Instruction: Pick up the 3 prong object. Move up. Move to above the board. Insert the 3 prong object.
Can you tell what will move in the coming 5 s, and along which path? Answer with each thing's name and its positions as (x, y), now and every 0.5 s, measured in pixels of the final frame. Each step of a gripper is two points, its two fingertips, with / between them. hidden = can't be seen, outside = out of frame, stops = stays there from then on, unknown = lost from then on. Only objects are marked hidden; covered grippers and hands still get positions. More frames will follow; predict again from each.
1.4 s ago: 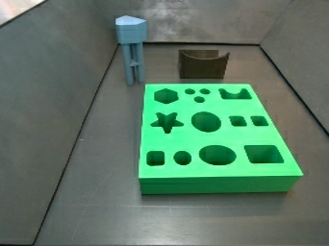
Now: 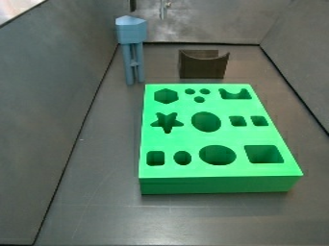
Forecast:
blue three-prong object: (132, 47) (132, 47) (132, 47) (132, 47) (132, 47) (132, 47) (131, 46) (130, 45) (129, 42) (127, 25) (124, 12)
gripper: (163, 19)/(136, 13) (161, 25)/(133, 19) (156, 32)/(129, 26) (152, 29)/(126, 24) (154, 34)/(127, 29) (148, 42)/(122, 36) (139, 40)/(127, 38) (137, 39)/(125, 37) (137, 33)/(125, 30) (135, 14)/(122, 12) outside

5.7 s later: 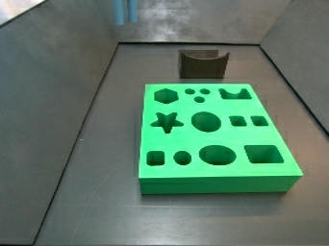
blue three-prong object: (125, 3) (134, 4) (150, 7) (164, 10) (183, 15) (185, 18) (186, 26) (196, 28) (203, 30) (202, 37) (203, 42)
gripper: outside outside outside outside outside outside outside (212, 0)/(189, 1) (218, 9)/(195, 10) (215, 22)/(193, 24) (214, 29)/(193, 31)

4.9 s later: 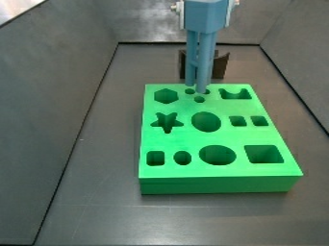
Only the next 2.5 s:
blue three-prong object: (203, 41) (202, 47) (202, 51) (202, 52) (197, 64) (199, 77)
green shape-sorting board: (213, 136) (213, 136) (213, 136) (213, 136) (214, 142) (216, 143)
gripper: (215, 27)/(193, 29) (214, 34)/(193, 36) (214, 39)/(193, 41) (213, 40)/(192, 42) (210, 52)/(189, 53) (209, 71)/(190, 72)

